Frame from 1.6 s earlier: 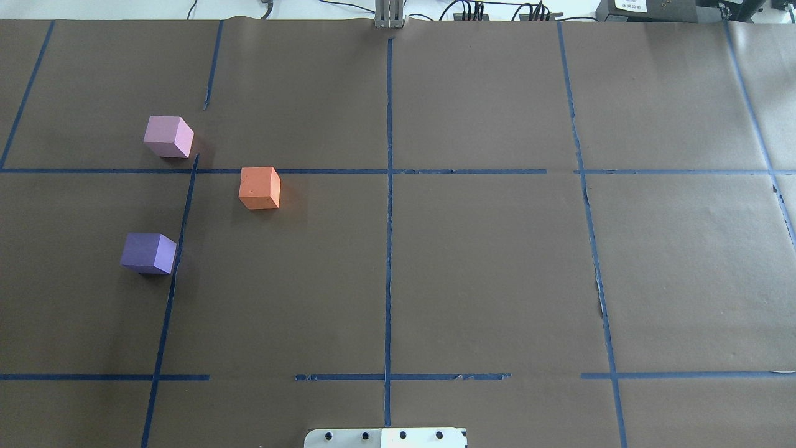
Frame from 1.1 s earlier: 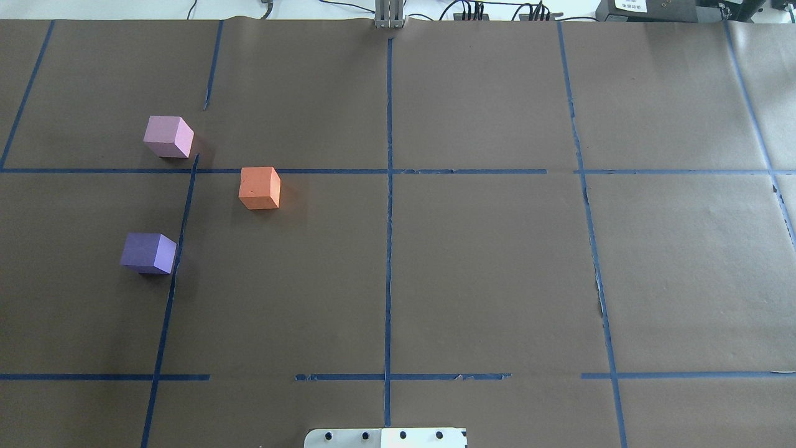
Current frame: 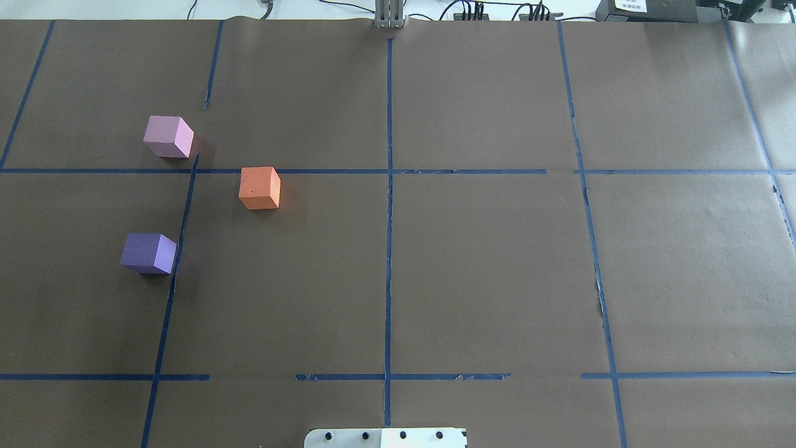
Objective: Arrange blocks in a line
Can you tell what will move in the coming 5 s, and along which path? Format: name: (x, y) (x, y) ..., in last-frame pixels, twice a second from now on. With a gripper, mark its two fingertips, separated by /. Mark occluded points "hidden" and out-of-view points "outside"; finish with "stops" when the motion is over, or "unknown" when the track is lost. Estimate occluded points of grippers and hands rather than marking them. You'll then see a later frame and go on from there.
robot's left gripper: outside outside (113, 148)/(159, 152) (181, 170)/(227, 172) (212, 181)/(258, 186) (224, 190)/(270, 193) (228, 183)/(273, 184) (227, 180)/(272, 181) (238, 185)/(281, 186) (246, 201)/(288, 203) (247, 196)/(280, 197)

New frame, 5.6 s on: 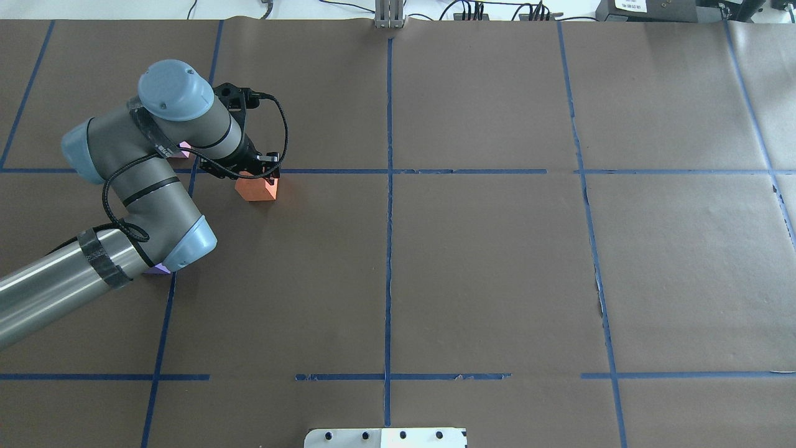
orange block: (256, 180) (233, 160) (164, 149) (135, 165) (146, 180) (153, 184) stops
robot's left gripper: (246, 182)/(271, 182) (231, 156)/(256, 155) (152, 146)/(178, 147) (126, 162)/(152, 164) (136, 178)/(161, 179) (146, 185)/(170, 186) (147, 187)/(171, 188) (146, 188)/(170, 189) (146, 189)/(170, 190) (145, 189)/(171, 190) (135, 187)/(177, 189)

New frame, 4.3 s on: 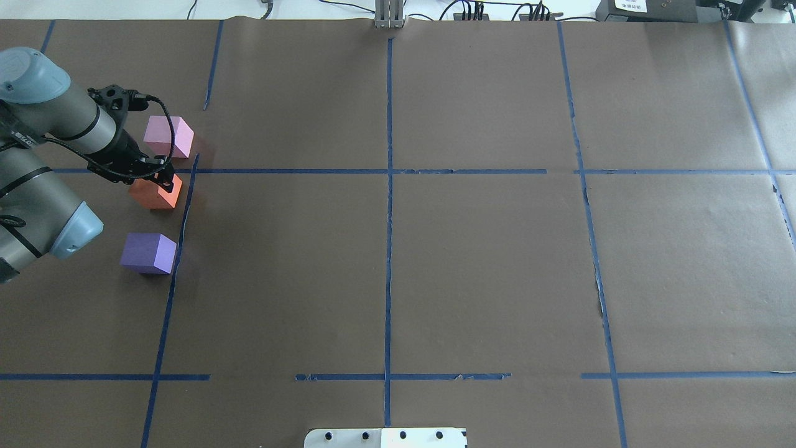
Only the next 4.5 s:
robot's left gripper: (146, 189)/(170, 190) (143, 189)/(173, 190) (135, 181)/(177, 183) (100, 148)/(146, 148) (8, 113)/(56, 121) outside outside outside outside outside

